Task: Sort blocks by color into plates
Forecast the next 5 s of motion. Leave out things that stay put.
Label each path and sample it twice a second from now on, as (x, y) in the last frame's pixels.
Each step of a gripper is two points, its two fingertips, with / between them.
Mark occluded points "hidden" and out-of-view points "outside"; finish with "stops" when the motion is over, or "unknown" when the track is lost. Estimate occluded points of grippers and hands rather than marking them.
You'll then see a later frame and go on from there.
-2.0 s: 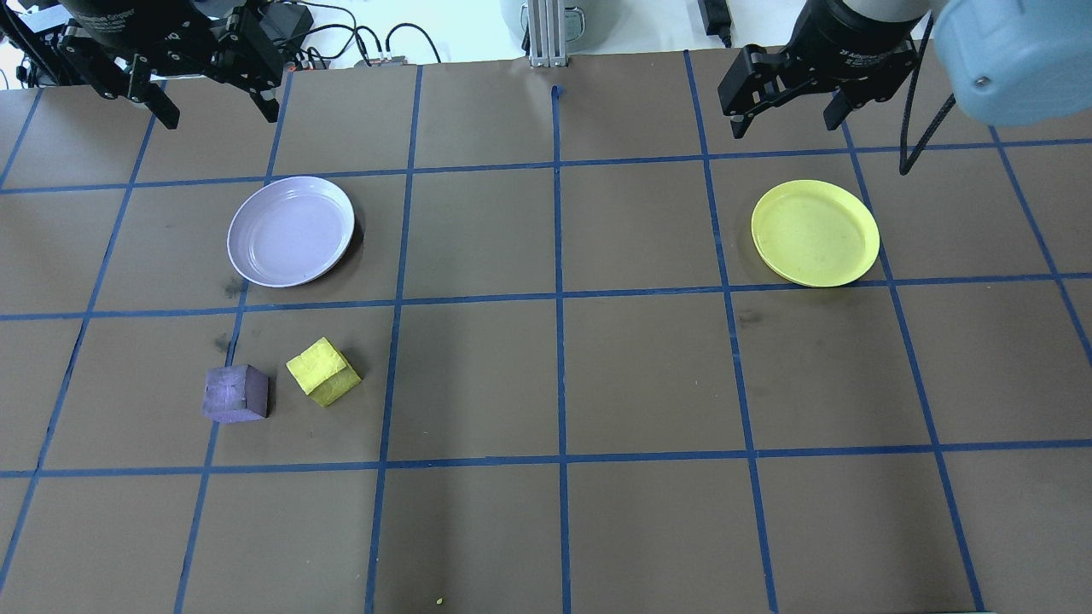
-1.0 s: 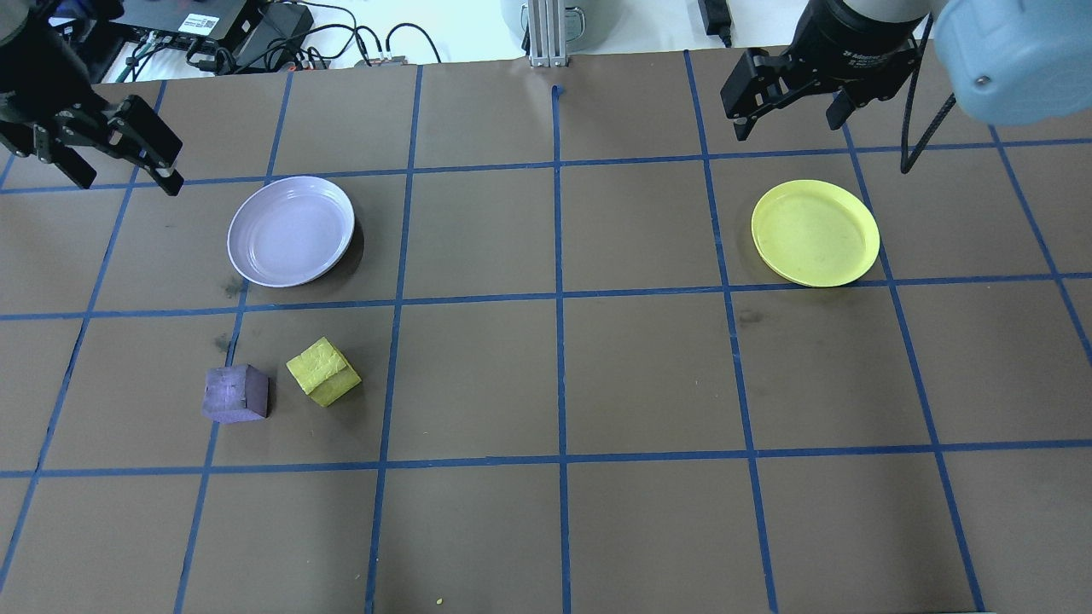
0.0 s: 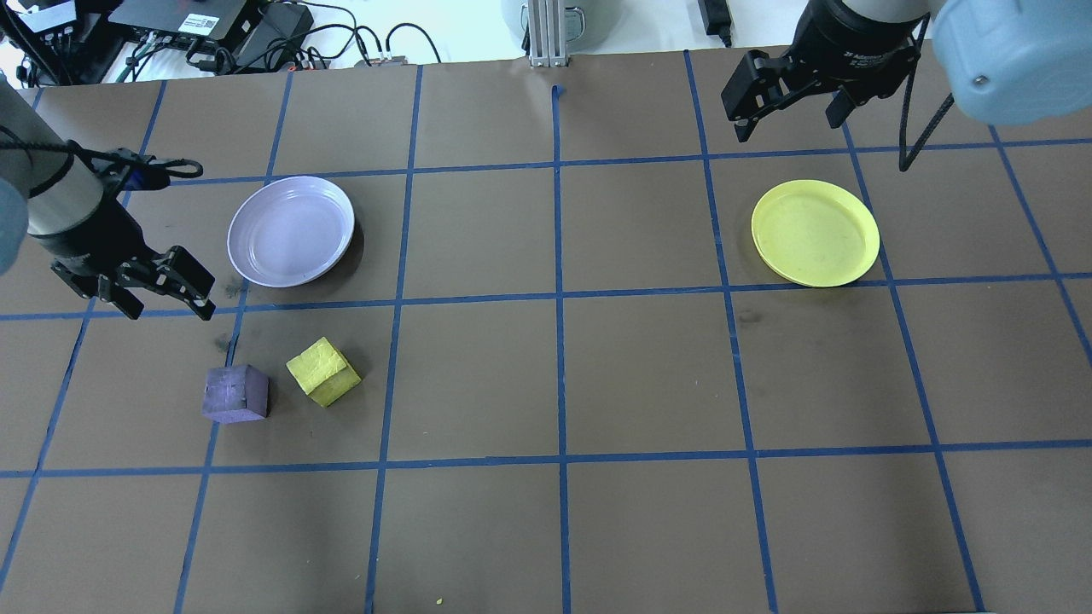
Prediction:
purple block: (235, 394) (235, 394) (235, 394) (235, 394) (235, 394) (233, 395) (219, 386) (188, 327) (229, 244) (263, 241) (273, 239)
robot's left gripper: (139, 313)/(207, 315) (173, 340)/(235, 340) (184, 356)/(242, 354) (198, 380)/(255, 378) (210, 393)/(253, 391) (231, 393)/(231, 393) (229, 397)/(229, 397) (189, 323)/(189, 323) (231, 239)/(231, 239) (262, 237)/(270, 237) (243, 230)/(296, 229)

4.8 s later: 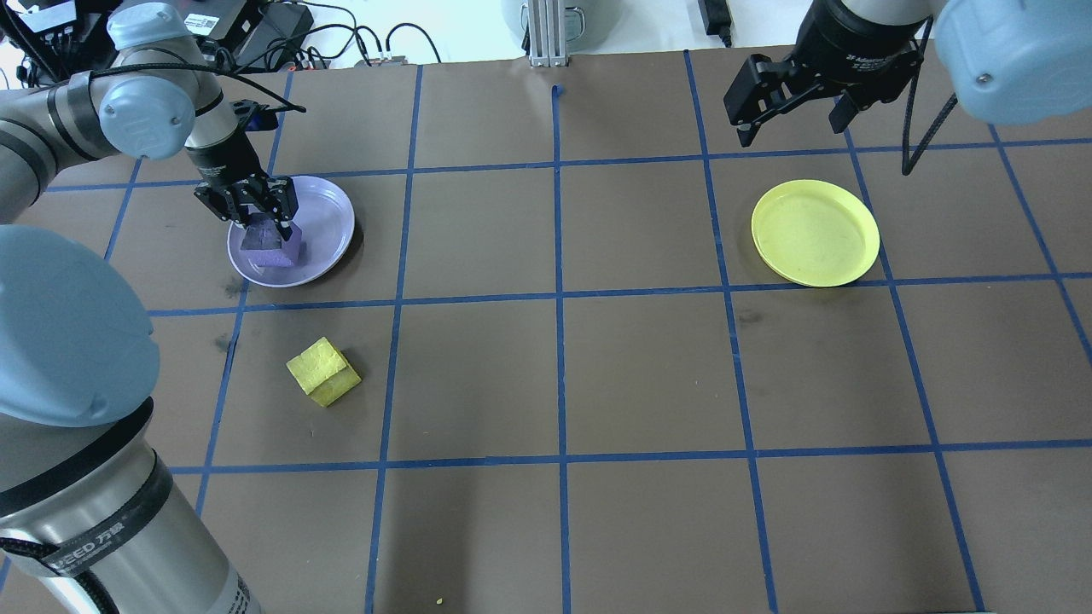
yellow block: (324, 372) (324, 372) (324, 372) (324, 372) (324, 372) (324, 372) (324, 372) (323, 373) (322, 375) (350, 363) (428, 333)
robot's left gripper: (244, 231)/(296, 231) (235, 219)/(290, 219) (244, 197)/(304, 193) (243, 270)/(308, 247) (259, 337)/(323, 310) (272, 362)/(332, 333) (280, 373)/(339, 343) (299, 387)/(337, 369) (318, 381)/(323, 378) (341, 371)/(341, 371) (424, 330)/(424, 330)

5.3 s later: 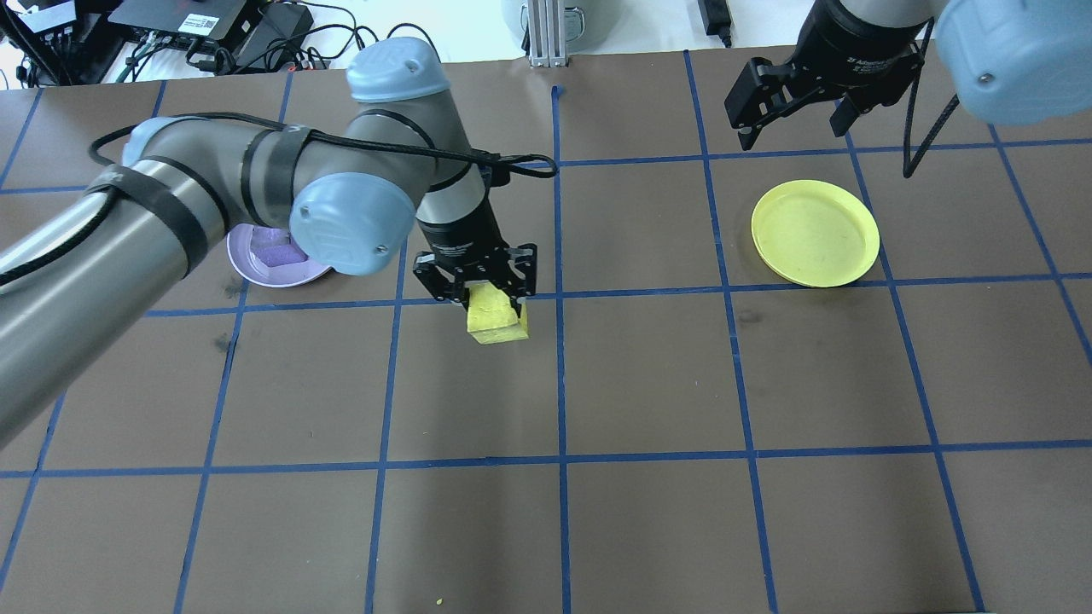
yellow block: (497, 314) (564, 325) (601, 336) (616, 343) stops
robot's left gripper: (498, 317)/(498, 317) (571, 330)/(571, 330) (584, 340)/(620, 343) (586, 338)/(650, 341) (584, 313)/(649, 314) (485, 246)/(552, 241) (329, 204)/(413, 202) (252, 205)/(350, 204) (236, 172)/(334, 174) (232, 121)/(332, 124) (213, 117)/(315, 120)
robot's right gripper: (746, 141)/(833, 130) (760, 139)/(845, 125) (781, 138)/(867, 124) (788, 139)/(874, 125) (794, 148)/(880, 134) (782, 169)/(868, 166) (741, 214)/(824, 220) (656, 260)/(735, 261) (596, 292)/(668, 295) (588, 314)/(655, 317) (587, 329)/(652, 330)

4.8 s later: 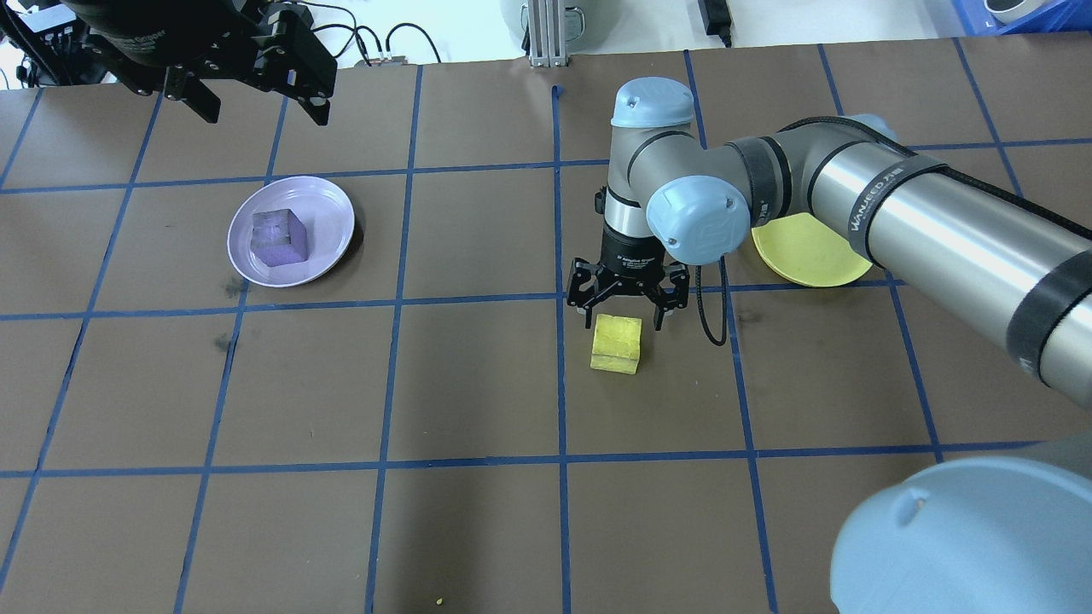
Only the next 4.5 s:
yellow block: (616, 343) (616, 343) (621, 326) (655, 273) (744, 187) (806, 180) (813, 208) stops
robot's left gripper: (220, 114)/(322, 117) (189, 134)/(294, 139) (157, 158)/(260, 157) (158, 161)/(260, 155) (167, 163)/(268, 156) (164, 164)/(267, 158) stops
robot's right gripper: (588, 325)/(653, 327) (605, 348)/(619, 348) (613, 354)/(613, 354) (645, 283)/(645, 283) (758, 179)/(758, 179) (801, 188)/(802, 187) (787, 216)/(848, 209) (796, 196)/(860, 188) (824, 131)/(903, 128) (773, 129)/(866, 136)

